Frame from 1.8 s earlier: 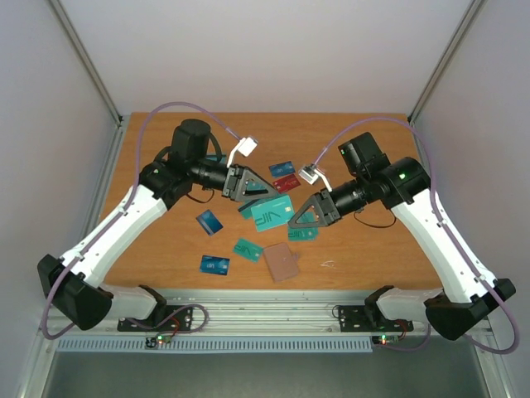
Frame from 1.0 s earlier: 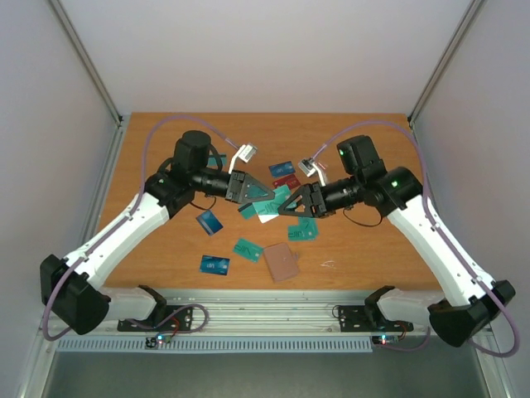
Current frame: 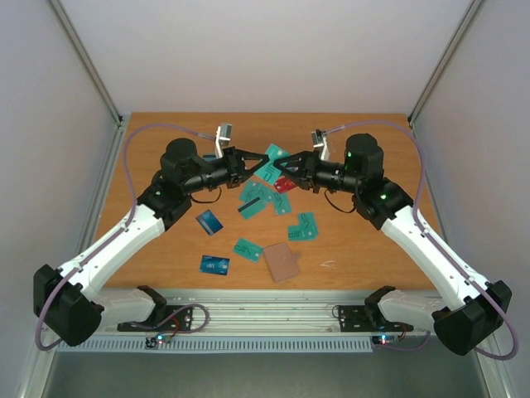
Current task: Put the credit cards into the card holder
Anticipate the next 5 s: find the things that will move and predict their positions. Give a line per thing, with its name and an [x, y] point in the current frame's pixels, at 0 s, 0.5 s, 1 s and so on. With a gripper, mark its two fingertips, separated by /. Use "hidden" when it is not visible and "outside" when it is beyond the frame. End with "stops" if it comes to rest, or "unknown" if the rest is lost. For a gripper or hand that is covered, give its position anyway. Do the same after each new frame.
teal credit card: [272, 164] [281, 180] [290, 204] [299, 230] [309, 257] [306, 258] [302, 255] [288, 250] [279, 244] [274, 245] [271, 243]
robot's left gripper: [267, 158]/[267, 158] [267, 171]/[271, 165] [261, 238]/[271, 238] [261, 251]/[269, 251] [262, 251]/[268, 252] [262, 255]/[268, 256] [264, 256]/[269, 256] [261, 262]/[264, 262] [274, 259]/[276, 258] [256, 252]/[261, 251] [258, 253]/[263, 253]
robot's right gripper: [275, 163]/[277, 167] [279, 170]/[279, 171] [320, 252]/[321, 252] [320, 267]/[321, 267] [311, 257]/[312, 257] [307, 257]/[307, 258] [305, 254]/[305, 255] [290, 246]/[291, 247] [279, 242]/[279, 242] [275, 243]/[275, 243] [272, 242]/[272, 242]

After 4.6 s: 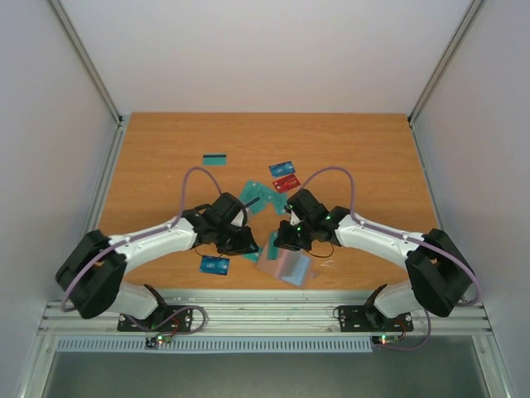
teal credit card: [273, 245] [271, 243] [272, 246] [275, 251] [278, 256] [279, 250] [283, 247] [290, 247] [292, 251] [288, 252] [287, 252]
robot's left gripper: [252, 250]/[258, 250] [261, 256]/[266, 256] [264, 261]/[268, 261] [264, 263]/[268, 263] [263, 260]/[267, 260] [267, 255]/[273, 254] [278, 261]/[283, 259] [281, 257]/[286, 254] [281, 253]/[286, 249] [283, 250]/[286, 247] [283, 248]/[283, 247]
robot's right gripper: [275, 244]/[275, 244] [272, 242]/[272, 242] [285, 232]/[286, 233] [318, 262]/[318, 262] [288, 254]/[289, 254] [274, 248]/[274, 248] [279, 240]/[279, 240] [293, 236]/[293, 236] [293, 249]/[293, 249] stops

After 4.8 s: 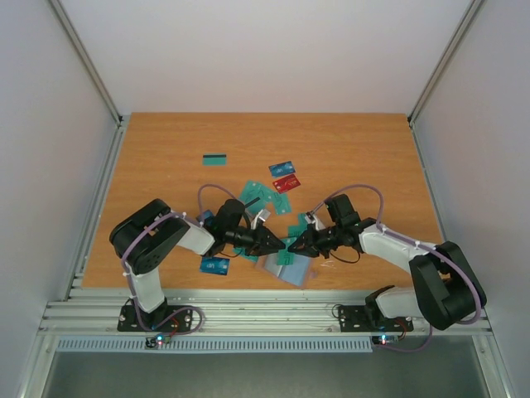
teal credit card: [287, 251] [287, 253] [287, 255] [283, 253] [274, 258] [276, 259] [274, 260] [271, 262] [271, 265] [273, 266] [277, 266]
robot's left gripper: [283, 249]/[285, 247] [283, 248]/[283, 248] [283, 248]/[283, 248] [280, 245]/[280, 245] [272, 252]/[272, 252] [273, 252]/[273, 252] [274, 252]/[274, 252] [269, 252]/[270, 252] [267, 257]/[268, 257] [270, 258]/[270, 258] [274, 258]/[274, 258]
robot's right gripper: [289, 250]/[289, 250] [289, 252]/[292, 254] [297, 252]/[304, 256] [307, 281]/[313, 284] [312, 281]/[318, 283] [310, 272]/[315, 274] [307, 267]/[310, 268] stops

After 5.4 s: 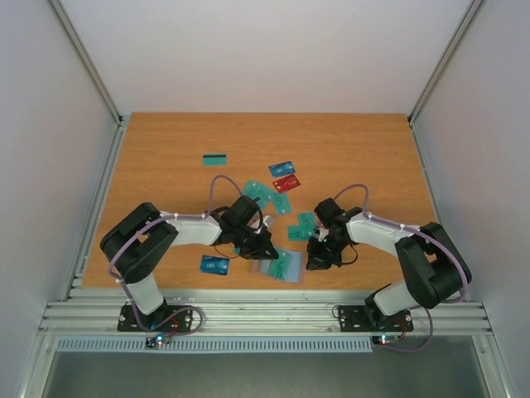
teal credit card: [280, 265] [283, 264] [286, 263] [288, 264] stops
robot's left gripper: [277, 257]/[277, 257] [280, 256]/[280, 256] [282, 256]/[282, 256] [285, 258]/[285, 258] [289, 260]/[289, 260] [284, 263]/[289, 262] [272, 265]/[282, 265] [274, 265]/[277, 266] [281, 263]/[281, 263] stops
robot's right gripper: [308, 268]/[310, 268] [307, 267]/[309, 268] [306, 267]/[308, 268] [305, 267]/[307, 268] [305, 267]/[307, 268] [306, 267]/[308, 268] [306, 265]/[308, 266] [304, 256]/[314, 259] [298, 252]/[310, 257] [292, 257]/[302, 262] [292, 260]/[303, 265]

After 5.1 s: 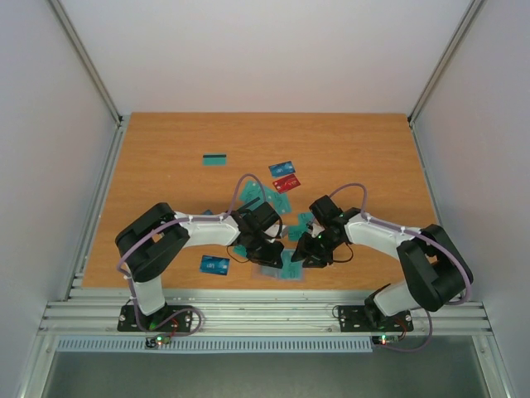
teal credit card: [291, 265] [291, 265] [291, 265] [288, 267] [281, 266] [267, 264] stops
robot's left gripper: [281, 267]/[281, 267] [281, 267]/[281, 267] [282, 267]/[282, 267] [281, 267]/[281, 267] [280, 262]/[280, 262] [257, 257]/[258, 257] [219, 255]/[231, 255] [207, 262]/[218, 259] [197, 269]/[207, 265] [191, 267]/[202, 260] [199, 263]/[206, 259]
robot's right gripper: [292, 260]/[302, 265] [291, 260]/[302, 265] [290, 260]/[301, 264] [292, 266]/[298, 267] [283, 257]/[288, 258] [268, 256]/[274, 257] [253, 248]/[263, 250] [234, 252]/[243, 252] [222, 254]/[229, 254] [212, 257]/[218, 257] [210, 261]/[215, 261]

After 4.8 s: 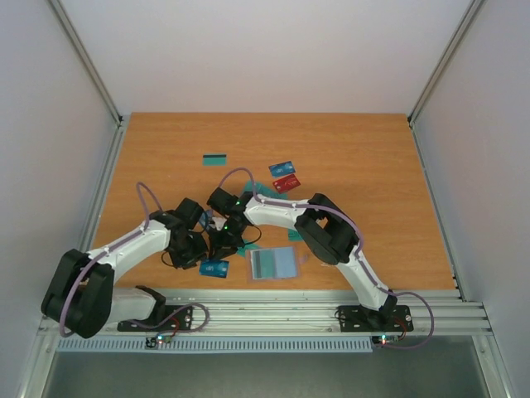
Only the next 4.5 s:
blue credit card: [214, 268] [215, 274] [219, 279] [220, 279] [220, 279] [220, 279] [220, 279] [220, 279] [221, 279] [219, 275]
robot's left gripper: [196, 264]/[204, 259] [204, 263]/[210, 259] [210, 267]/[216, 263] [207, 272]/[214, 267] [202, 269]/[209, 265] [202, 262]/[210, 259] [209, 268]/[216, 265] [212, 268]/[218, 265] [214, 267]/[220, 264] [207, 261]/[214, 258]
robot's right gripper: [210, 260]/[215, 260] [213, 266]/[218, 265] [219, 270]/[223, 270] [232, 271]/[240, 270] [231, 290]/[246, 292] [217, 296]/[232, 300] [215, 292]/[227, 296] [219, 292]/[226, 295] [221, 293]/[224, 294] [221, 286]/[221, 286]

